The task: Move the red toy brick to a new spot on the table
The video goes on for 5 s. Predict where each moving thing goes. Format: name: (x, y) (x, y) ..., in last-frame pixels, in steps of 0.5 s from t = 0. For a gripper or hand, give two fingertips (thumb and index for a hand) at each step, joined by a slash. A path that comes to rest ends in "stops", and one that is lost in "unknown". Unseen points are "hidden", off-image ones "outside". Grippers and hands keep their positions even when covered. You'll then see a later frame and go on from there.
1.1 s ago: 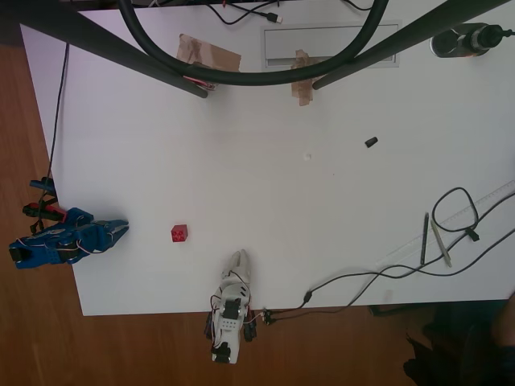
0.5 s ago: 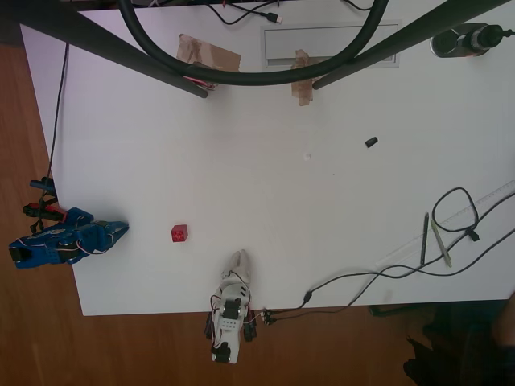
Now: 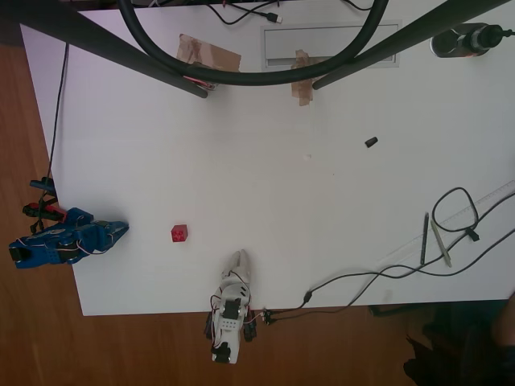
red toy brick: (179, 233) (179, 233) (179, 233) (179, 233) (179, 233) (179, 233) (176, 244) (148, 280) (110, 306) (104, 306) (103, 306)
human hand: outside outside outside outside outside outside outside (70, 21)/(76, 33) (37, 46)/(35, 58) (38, 36)/(28, 50) outside
gripper: (131, 224)/(131, 224) (131, 224)/(131, 224) (133, 227)/(133, 227) (155, 234)/(155, 226) (175, 248)/(175, 227) (180, 242)/(181, 222) (182, 240)/(183, 231) (153, 299)/(160, 293) (101, 314)/(111, 313) (95, 324)/(111, 323) (144, 295)/(150, 288)

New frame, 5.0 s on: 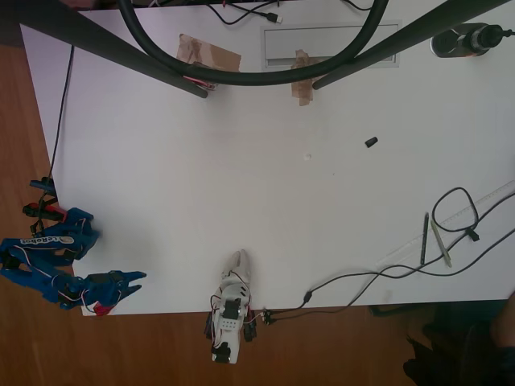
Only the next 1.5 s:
gripper: (144, 295)/(150, 288) (135, 229)/(135, 229) (132, 226)/(133, 224) (132, 226)/(133, 223)

